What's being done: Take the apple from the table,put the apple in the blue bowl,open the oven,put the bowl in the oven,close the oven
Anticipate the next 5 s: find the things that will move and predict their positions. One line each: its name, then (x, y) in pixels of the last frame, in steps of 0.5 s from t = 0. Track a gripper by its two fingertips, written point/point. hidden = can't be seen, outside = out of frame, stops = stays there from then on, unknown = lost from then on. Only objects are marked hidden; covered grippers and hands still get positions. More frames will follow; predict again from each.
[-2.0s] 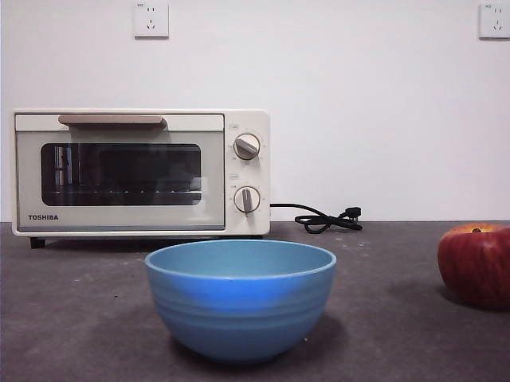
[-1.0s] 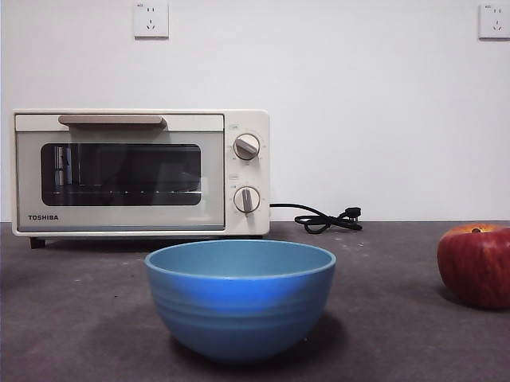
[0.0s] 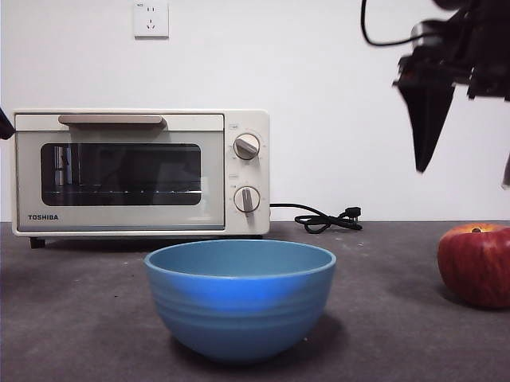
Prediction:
red apple: (484, 267) (484, 267) (485, 267) (469, 240) (333, 156) (248, 197) (251, 272) (242, 282) stops
left gripper: (13, 135)/(15, 131) (5, 142)/(7, 139) (5, 142)/(6, 139) (3, 143)/(4, 141) (2, 144)/(3, 142) (2, 144)/(3, 142) (2, 144)/(3, 142) (2, 144)/(3, 142) (15, 132)/(18, 128) (89, 80)/(93, 76) (110, 114)/(115, 111)
right gripper: (421, 173)/(504, 188) (436, 235)/(508, 243) (428, 275)/(508, 283) (419, 249)/(484, 254) (279, 157)/(369, 171) (189, 202)/(286, 219) (189, 287)/(294, 294) (172, 288)/(290, 299) (189, 109)/(290, 144) (284, 6)/(377, 22) outside

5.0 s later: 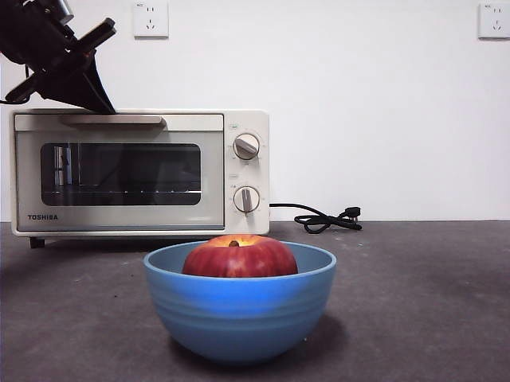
red apple: (241, 283) (241, 283) (241, 283) (241, 283) (241, 283) (241, 283) (241, 283) (240, 283) (238, 282) (211, 268) (180, 154)
blue bowl: (241, 299) (241, 299) (241, 299) (241, 299) (241, 299) (241, 299) (241, 299) (241, 299) (241, 299) (215, 281) (178, 163)
oven door with glass window: (120, 172) (118, 173) (112, 186) (107, 214) (105, 237) stops
left gripper: (111, 115)/(116, 113) (111, 123)/(117, 120) (100, 158)/(105, 154) (65, 218)/(71, 214) (80, 230)/(87, 226) (70, 212)/(77, 208) outside outside outside outside outside
right gripper: outside outside outside outside outside (398, 69)/(486, 75) (304, 192)/(351, 202) (277, 234)/(317, 239) (285, 263)/(294, 265) (279, 252)/(286, 255) (248, 155)/(253, 158)

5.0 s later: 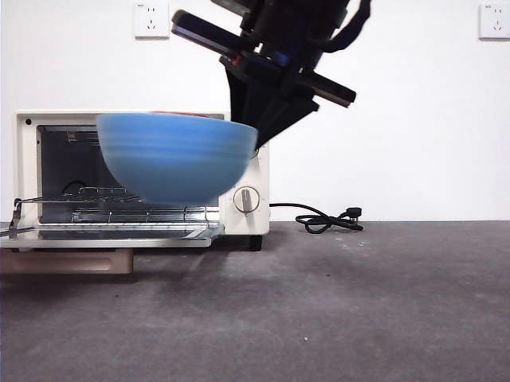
red apple: (178, 149) (124, 103) (115, 146) (143, 163) (156, 168) (154, 168) stops
blue bowl: (177, 158) (121, 110) (113, 153) (142, 169) (154, 173) stops
right gripper: (246, 151)/(252, 154) (175, 118)/(179, 121) (161, 151)/(166, 153) (184, 168)/(189, 171) (193, 173)/(198, 176) (189, 170)/(207, 174) (187, 169)/(214, 174) (189, 159)/(217, 163) (183, 122)/(214, 124) (196, 59)/(225, 62) (241, 5)/(257, 7)

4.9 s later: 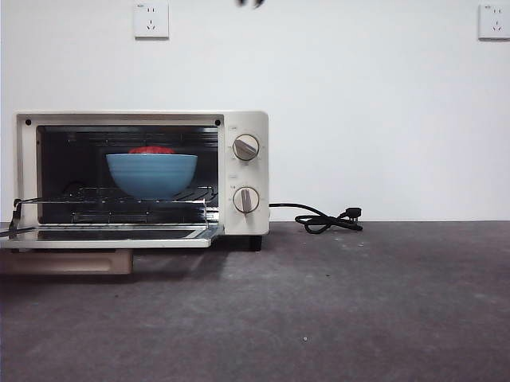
red apple: (151, 168) (151, 168) (151, 168) (151, 168) (153, 166) (157, 157) hidden hidden hidden hidden hidden
blue bowl: (151, 176) (151, 176) (151, 176) (151, 176) (153, 174) (157, 164) (163, 169) stops
oven door with glass window: (105, 238) (105, 238) (105, 238) (105, 238) (106, 231) (109, 201) (120, 175) stops
left gripper: outside outside outside outside outside outside (11, 111)/(14, 107) (61, 59)/(64, 55) outside outside outside

